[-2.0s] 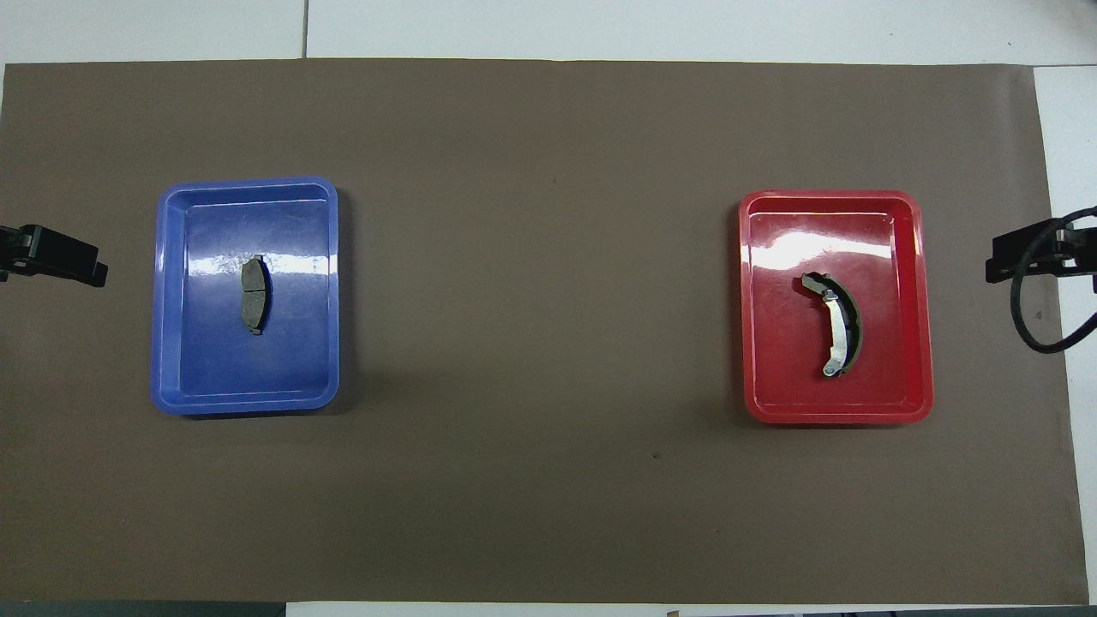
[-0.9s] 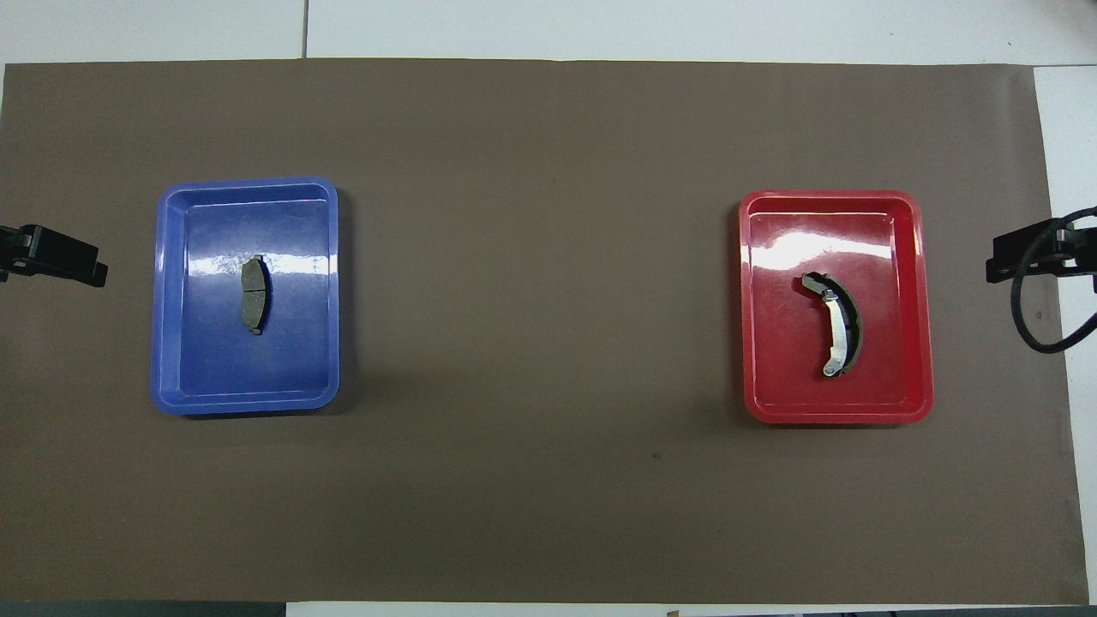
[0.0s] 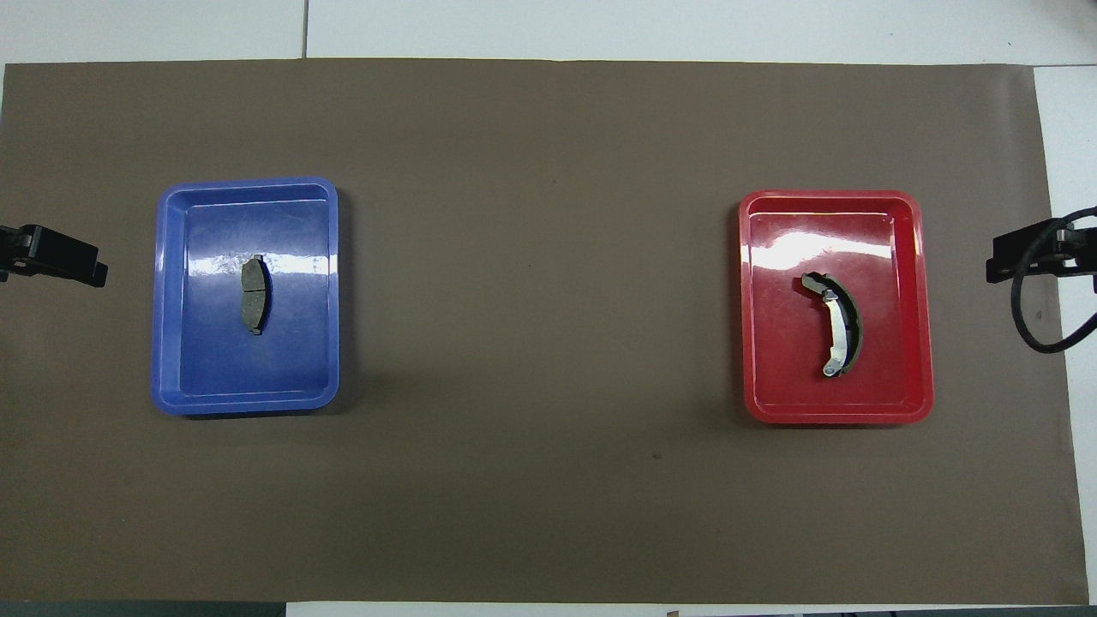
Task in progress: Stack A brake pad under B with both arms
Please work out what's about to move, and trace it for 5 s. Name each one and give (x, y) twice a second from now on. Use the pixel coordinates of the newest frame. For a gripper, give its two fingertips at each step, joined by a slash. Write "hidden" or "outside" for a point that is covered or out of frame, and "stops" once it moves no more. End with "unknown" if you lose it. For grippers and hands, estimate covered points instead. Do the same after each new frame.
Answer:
robot's left gripper: (87, 272)/outside (87, 272)/outside (87, 272)/outside (87, 272)/outside (87, 272)/outside (87, 272)/outside (87, 272)/outside (97, 272)/(5, 267) (191, 282)/(115, 275) (273, 285)/(213, 284) (276, 282)/(231, 282)
robot's right gripper: outside/(997, 270) outside/(999, 270) outside/(1000, 270) outside/(997, 270) (1070, 268)/(974, 259) (937, 267)/(861, 265) (893, 299)/(829, 299) (881, 312)/(821, 313) (868, 310)/(810, 315) (847, 314)/(821, 317) (855, 298)/(827, 300)

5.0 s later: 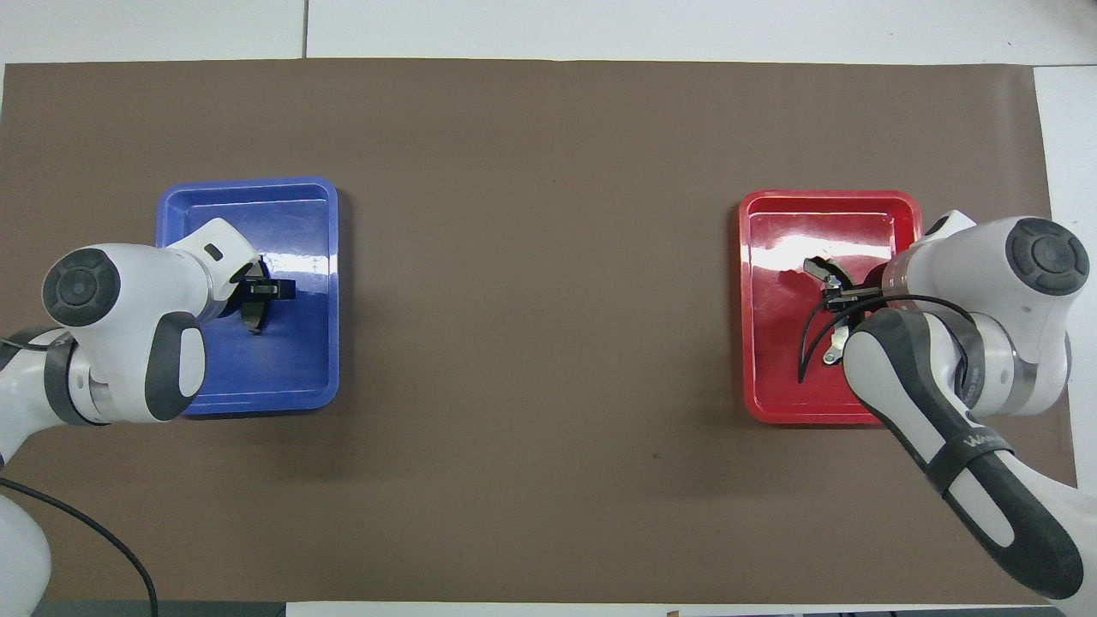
small flat grey brake pad: (254, 295) (252, 302) (387, 280) (496, 288) (513, 291) (513, 291) (513, 291) hidden hidden hidden hidden
curved black and silver brake shoe: (836, 308) (830, 281) (769, 283) (723, 289) (687, 292) (604, 285) (536, 277) (511, 288) stops
robot's left gripper: (278, 282)/(230, 283) (262, 287)/(237, 287) (393, 258)/(368, 262) (525, 270)/(496, 275) (481, 253)/(418, 264) (294, 250)/(220, 258) (130, 255)/(39, 261) (78, 265)/outside stops
robot's right gripper: (854, 301)/(827, 302) (850, 276)/(819, 276) (794, 279)/(761, 277) (748, 283)/(716, 282) (714, 287)/(683, 286) (627, 274)/(598, 277) (564, 258)/(538, 267) (540, 274)/(516, 285) (537, 272)/(513, 282) (534, 261)/(502, 273) (549, 256)/(493, 276)

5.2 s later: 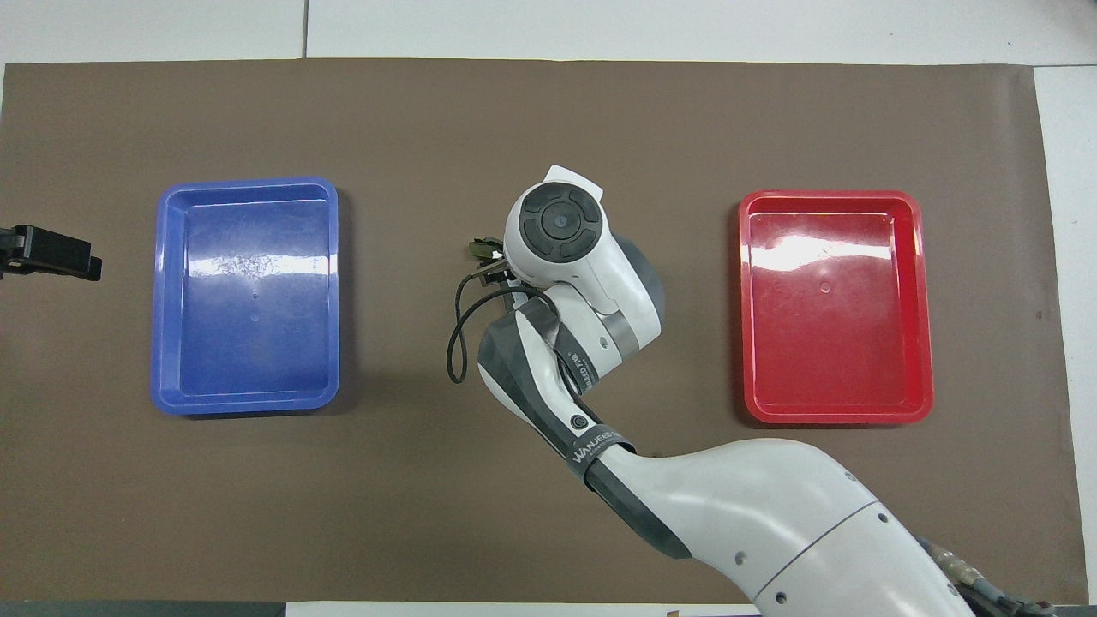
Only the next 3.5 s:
robot's right gripper: (563, 251)/(505, 270) (722, 201)/(650, 208) (904, 210)/(820, 203) (1042, 269)/(944, 256) (1092, 283)/(991, 269) (1095, 274)/(992, 268) (1094, 273)/(991, 268) (1087, 277)/(985, 272)

